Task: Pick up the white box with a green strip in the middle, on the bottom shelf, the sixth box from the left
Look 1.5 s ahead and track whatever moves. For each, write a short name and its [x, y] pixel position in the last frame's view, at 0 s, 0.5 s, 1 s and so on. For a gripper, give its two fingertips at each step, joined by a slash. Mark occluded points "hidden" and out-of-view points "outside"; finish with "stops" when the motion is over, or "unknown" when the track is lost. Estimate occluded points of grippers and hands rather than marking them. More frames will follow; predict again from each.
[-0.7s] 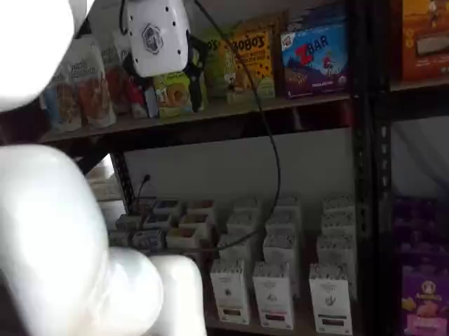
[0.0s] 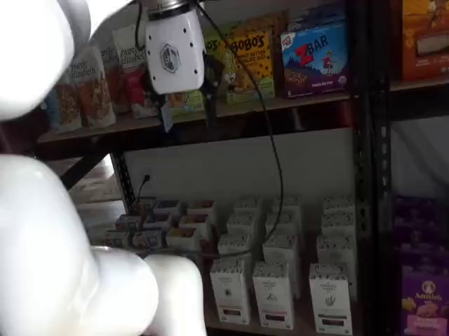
gripper: [170, 126]/[210, 122] [204, 168]/[241, 164] [226, 220]/[261, 218] [233, 245]/[266, 244]

